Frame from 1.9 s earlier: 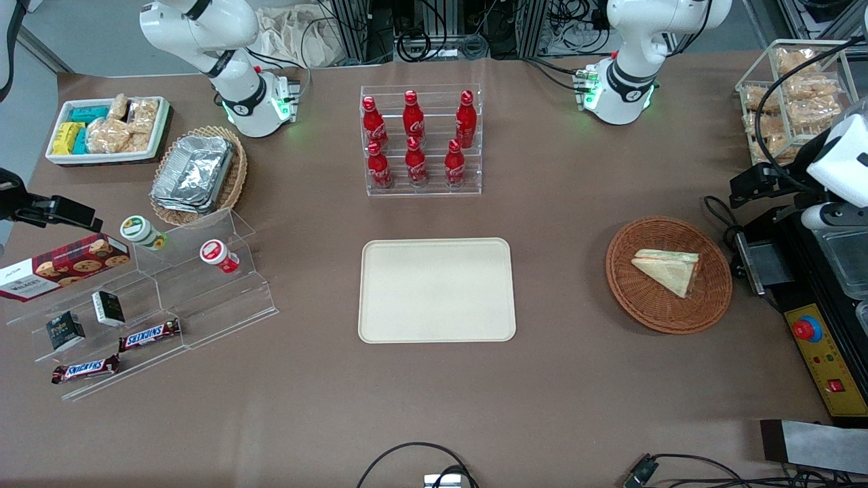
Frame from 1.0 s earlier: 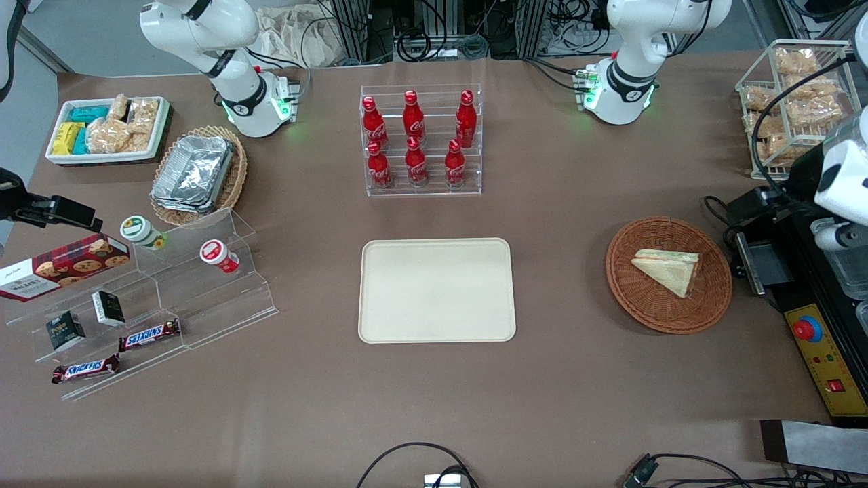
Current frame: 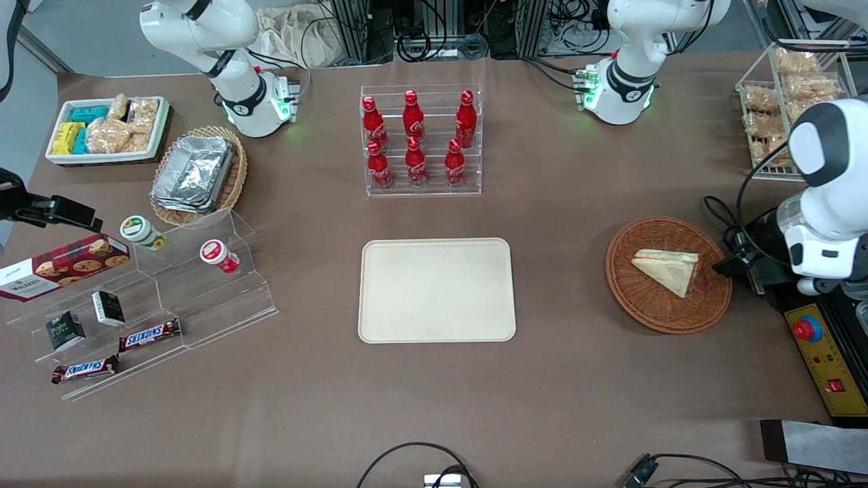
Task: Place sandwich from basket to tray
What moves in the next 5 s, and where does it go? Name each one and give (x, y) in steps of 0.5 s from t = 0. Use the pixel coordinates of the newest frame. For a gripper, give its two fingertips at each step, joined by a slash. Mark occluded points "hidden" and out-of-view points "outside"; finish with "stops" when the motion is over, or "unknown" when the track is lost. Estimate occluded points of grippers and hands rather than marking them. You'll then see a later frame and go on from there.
wrapped triangular sandwich: (669, 270) (669, 270) (669, 270) (669, 270) (669, 270) (668, 270) (664, 271) (661, 272) (670, 269) (680, 266) (634, 263)
gripper: (716, 269)/(745, 242) (702, 267)/(725, 240) (698, 268)/(720, 241) (692, 273)/(711, 246) (685, 276)/(704, 250) (679, 281)/(696, 255) (673, 282)/(690, 256) (672, 275)/(678, 266) (679, 271)/(684, 266) (698, 262)/(706, 259) (637, 258)/(646, 257)

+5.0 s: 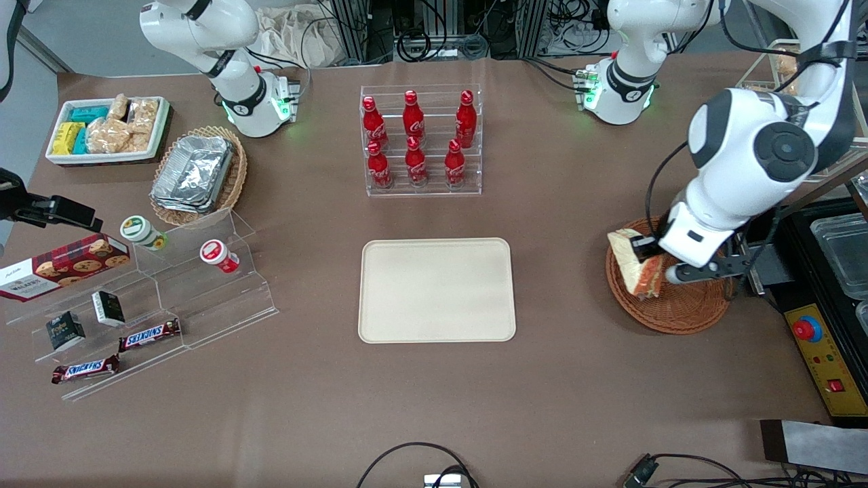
wrapped triangular sandwich: (636, 263) (586, 254) (545, 252) (507, 253) (487, 257) (483, 261) (484, 265) hidden hidden (484, 266) (484, 266)
gripper: (640, 259)/(649, 257) (587, 246)/(597, 246) (543, 240)/(553, 240) (499, 244)/(508, 244) (486, 251)/(494, 251) (479, 258)/(488, 258) (477, 264)/(486, 264) (471, 264)/(495, 266) (476, 278)/(506, 278) (494, 290)/(527, 286) (523, 303)/(566, 293)

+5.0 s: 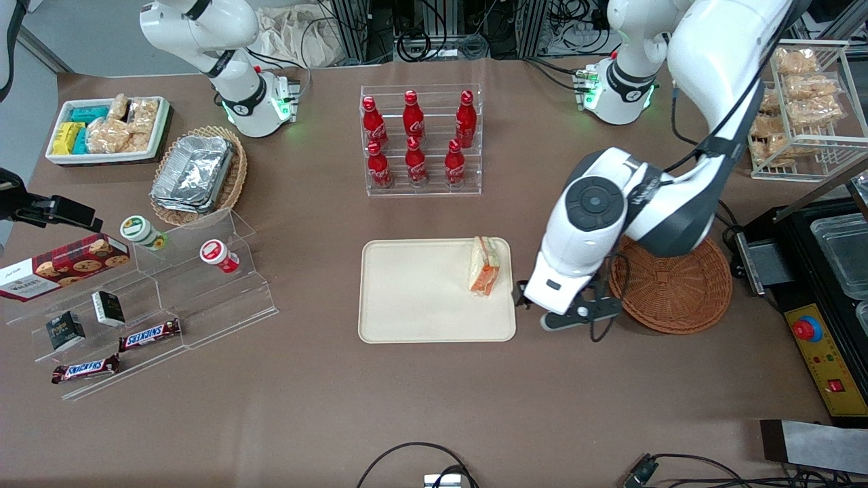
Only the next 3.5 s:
gripper: (528, 305)/(571, 294) (564, 308)/(608, 292) (593, 299)/(640, 284) (671, 274)/(724, 265) (716, 241)/(774, 237) (736, 194)/(799, 195) (752, 178)/(816, 177) (729, 176)/(786, 177)

